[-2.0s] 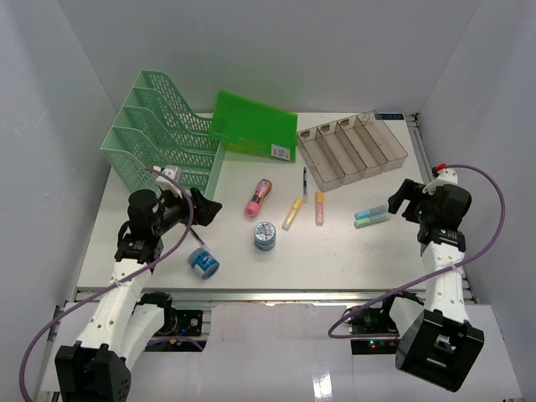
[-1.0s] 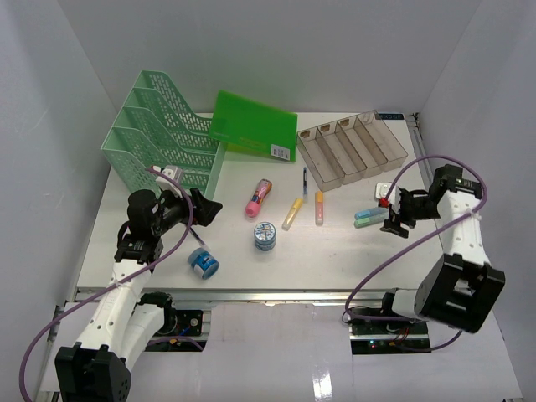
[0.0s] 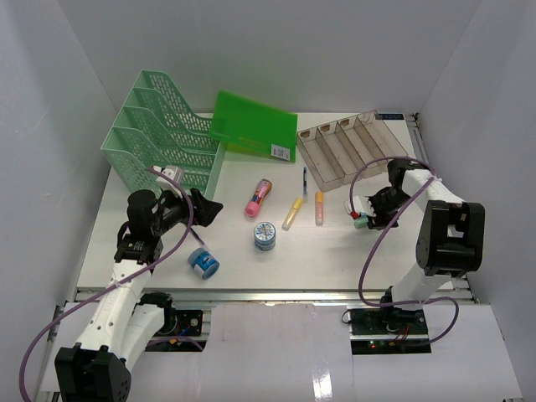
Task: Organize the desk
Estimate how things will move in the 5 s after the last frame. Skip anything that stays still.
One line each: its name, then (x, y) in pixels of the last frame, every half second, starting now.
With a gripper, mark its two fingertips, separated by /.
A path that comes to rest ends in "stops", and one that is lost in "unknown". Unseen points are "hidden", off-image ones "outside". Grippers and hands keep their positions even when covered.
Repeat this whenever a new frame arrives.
green highlighter: (373, 220) (373, 220) (373, 220) hidden hidden hidden hidden hidden hidden (368, 142) (368, 142)
robot's left gripper: (201, 199)/(221, 204) (201, 199)/(222, 204) (201, 199)/(222, 205) (201, 199)/(222, 204) (201, 199)/(222, 205) (201, 199)/(222, 205) (202, 200)/(222, 205) (202, 200)/(222, 205) (204, 201)/(224, 206) (217, 209)/(235, 214) (278, 199)/(295, 204)
robot's right gripper: (377, 230)/(371, 215) (377, 229)/(372, 215) (373, 229)/(369, 218) (371, 231)/(369, 225) (365, 164)/(368, 157) (375, 134)/(382, 131) (388, 129)/(395, 127) (376, 131)/(395, 123) (359, 151)/(377, 134) (345, 205)/(358, 187) (349, 215)/(365, 203)

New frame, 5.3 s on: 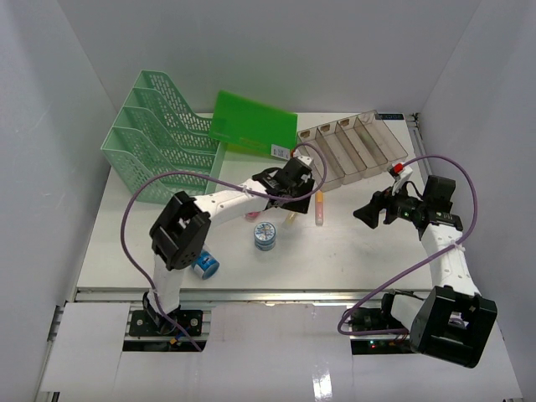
yellow highlighter: (292, 214) (292, 214) (292, 214) hidden (299, 219) (320, 216) (333, 210) (338, 204) (368, 154) hidden hidden
robot's left gripper: (290, 203)/(306, 207) (287, 206)/(301, 211) (286, 213)/(298, 218) (289, 217)/(295, 219) (296, 222)/(302, 223) (323, 217)/(328, 217) (334, 213)/(339, 213) (328, 214)/(347, 214) (289, 218)/(311, 225) (272, 234)/(293, 242) (277, 237)/(298, 244)
robot's right gripper: (354, 212)/(369, 201) (353, 211)/(369, 200) (354, 212)/(369, 201) (354, 212)/(369, 201) (349, 211)/(360, 204) (332, 199)/(343, 199) (331, 195)/(336, 197) (333, 192)/(337, 192) (366, 143)/(372, 142) (378, 117)/(384, 116) (386, 119)/(394, 118)

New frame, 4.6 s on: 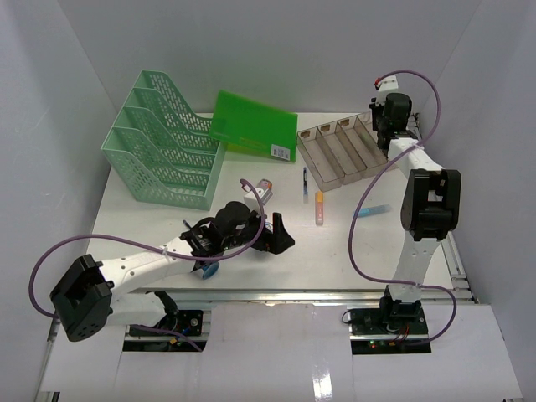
blue highlighter: (372, 211) (372, 211) (372, 211) (372, 211) (372, 211) (372, 211) (370, 214) (372, 179) hidden (381, 147) hidden
robot's left gripper: (273, 234)/(294, 242) (278, 237)/(298, 244) (283, 236)/(302, 243) (284, 238)/(303, 245) (283, 238)/(301, 245) (283, 238)/(301, 246) (281, 235)/(299, 243) (281, 236)/(299, 243) (283, 238)/(302, 244) (289, 237)/(308, 242) (301, 227)/(321, 230)
robot's right gripper: (378, 117)/(385, 116) (386, 120)/(395, 118) (364, 134)/(387, 123) (358, 204)/(357, 178) (375, 216)/(367, 194) (370, 221)/(362, 204) (367, 217)/(365, 211) (359, 183)/(361, 177) (376, 139)/(382, 135) (382, 127)/(391, 123) (362, 147)/(382, 134)

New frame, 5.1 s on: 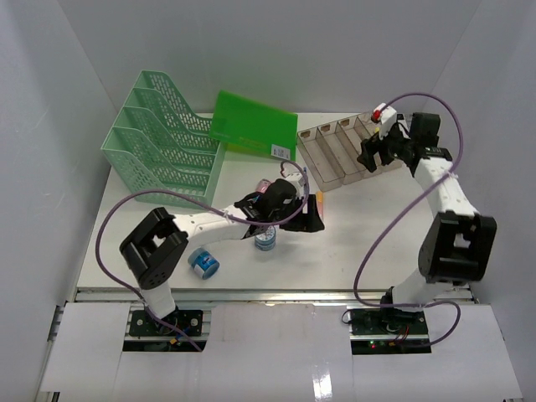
orange highlighter: (319, 209) (319, 209) (319, 209) (319, 209) (319, 231) (337, 221) (337, 219) (342, 199) (363, 162) hidden hidden
robot's left gripper: (304, 225)/(323, 227) (307, 219)/(325, 221) (312, 213)/(325, 215) (311, 218)/(317, 219) (316, 237)/(322, 237) (333, 229)/(339, 228) (334, 227)/(340, 226) (320, 220)/(341, 219) (276, 215)/(299, 221) (248, 221)/(273, 228) (246, 221)/(271, 227)
robot's right gripper: (356, 159)/(375, 143) (350, 200)/(366, 185) (362, 201)/(376, 189) (360, 204)/(373, 193) (335, 213)/(348, 213) (333, 206)/(344, 210) (335, 205)/(338, 206) (338, 191)/(341, 192) (372, 131)/(377, 131) (392, 104)/(397, 103) (386, 121)/(390, 120)

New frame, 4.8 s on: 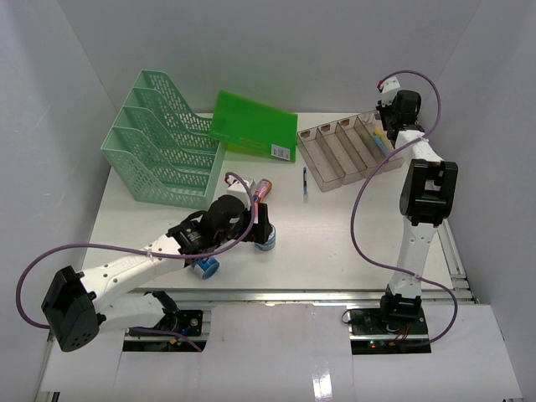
pink-capped marker tube: (258, 198) (258, 198) (258, 198) (258, 198) (260, 198) (263, 197) (286, 197) (300, 198) (303, 198) (305, 196) (308, 195)
robot's left gripper: (245, 222)/(271, 228) (246, 218)/(272, 224) (245, 204)/(271, 208) (251, 193)/(271, 198) (251, 198)/(267, 203) (258, 198)/(271, 201) (289, 193)/(299, 192) (306, 200)/(312, 199) (308, 202)/(313, 201) (308, 200)/(314, 200) (310, 197)/(316, 196)
robot's right gripper: (387, 118)/(392, 117) (376, 130)/(395, 122) (353, 157)/(368, 140) (339, 217)/(345, 196) (338, 222)/(344, 201) (339, 219)/(344, 202) (331, 202)/(336, 195) (304, 183)/(315, 180) (296, 177)/(306, 177) stops

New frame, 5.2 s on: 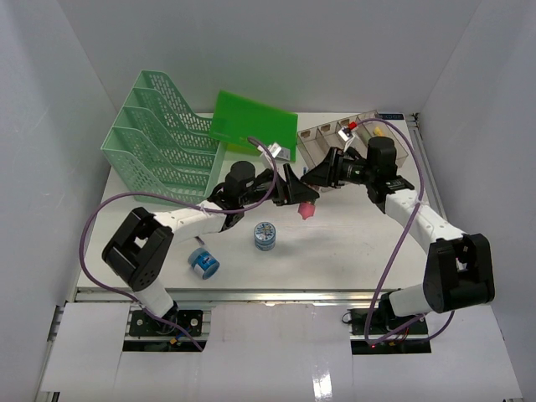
pink-capped marker tube: (310, 194) (341, 166) (368, 137) hidden (363, 150) (363, 150) (363, 150) (363, 150) (363, 150) hidden hidden
blue pen: (305, 184) (305, 184) (305, 184) (305, 184) (305, 184) (305, 184) (305, 184) (305, 184) (303, 184) (306, 173) (314, 156)
robot's left gripper: (307, 196)/(318, 195) (273, 203)/(292, 207) (241, 217)/(263, 225) (239, 214)/(261, 223) (261, 212)/(280, 220) (278, 204)/(292, 206) (227, 216)/(245, 217) (214, 230)/(233, 229) (212, 232)/(231, 231) stops
robot's right gripper: (301, 178)/(307, 179) (335, 148)/(347, 148) (367, 118)/(383, 117) (367, 123)/(382, 118) (355, 130)/(377, 121) (322, 158)/(335, 143) (294, 195)/(310, 185) (295, 185)/(308, 180) (299, 184)/(305, 182) (295, 190)/(296, 189) (337, 144)/(339, 143)

